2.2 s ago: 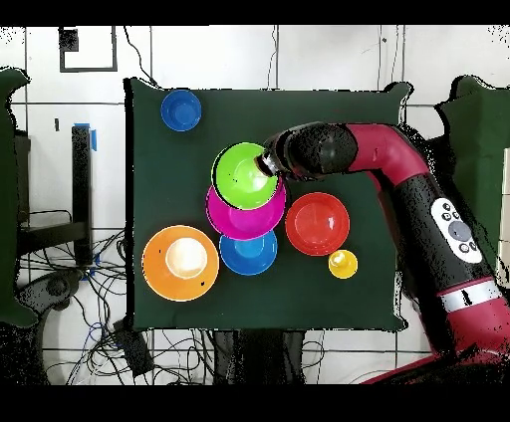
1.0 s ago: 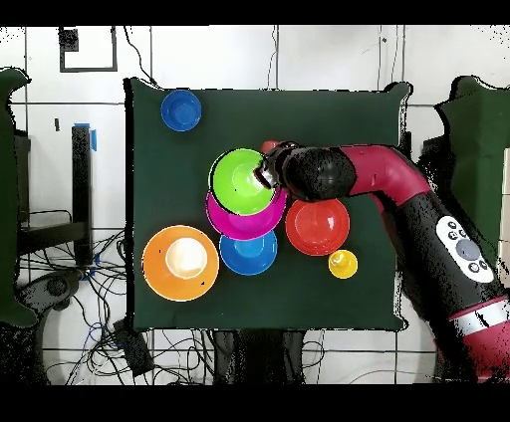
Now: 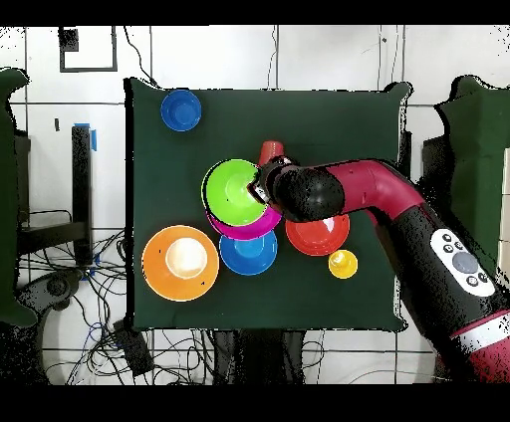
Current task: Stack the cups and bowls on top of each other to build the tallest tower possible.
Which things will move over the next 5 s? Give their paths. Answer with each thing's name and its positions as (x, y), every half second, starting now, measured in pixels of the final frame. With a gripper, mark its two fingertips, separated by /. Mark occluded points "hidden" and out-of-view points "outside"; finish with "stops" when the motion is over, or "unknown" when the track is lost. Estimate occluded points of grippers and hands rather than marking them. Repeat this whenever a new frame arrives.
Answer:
green bowl: (235, 193) (237, 202) (243, 204) (248, 204) (248, 203) (245, 201) stops
gripper: (256, 175)/(256, 175) (254, 182)/(254, 182) (261, 185)/(261, 185) (266, 185)/(266, 185) (265, 183)/(265, 183) (254, 189)/(265, 177) (253, 189)/(265, 178) (252, 188)/(264, 177) (252, 185)/(264, 173) (249, 181)/(262, 169) (242, 164)/(255, 152)

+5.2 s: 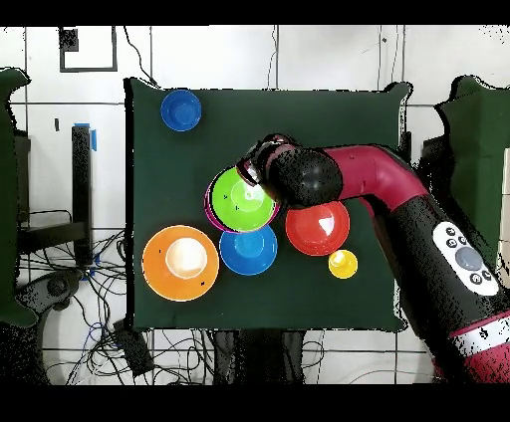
gripper: (241, 154)/(254, 141) (239, 137)/(253, 124) (213, 114)/(227, 100) (166, 84)/(182, 69) (157, 65)/(172, 51) (165, 58)/(181, 47) (183, 69)/(198, 58) (172, 75)/(189, 61) (150, 66)/(169, 53) (163, 55)/(183, 43) (176, 62)/(196, 52)

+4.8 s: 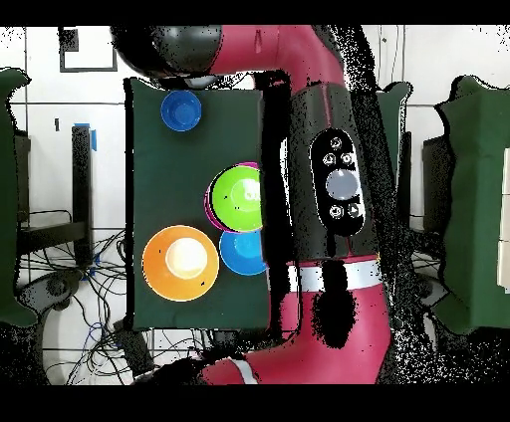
gripper: (171, 54)/(191, 44) (176, 64)/(195, 55) (165, 68)/(184, 58) (160, 69)/(178, 59) (163, 70)/(182, 60) (170, 94)/(189, 83) (187, 114)/(206, 105) (194, 114)/(213, 105) (199, 112)/(219, 103) stops

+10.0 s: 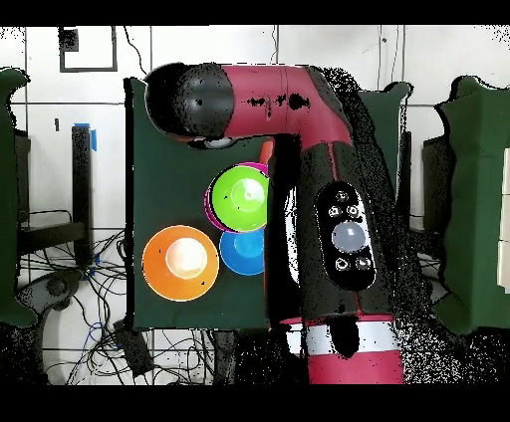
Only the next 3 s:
gripper: (199, 117)/(218, 109) (199, 117)/(218, 109) (200, 117)/(219, 108) (226, 124)/(246, 117) (261, 129)/(282, 124) (275, 137)/(296, 132) (278, 145)/(299, 140)

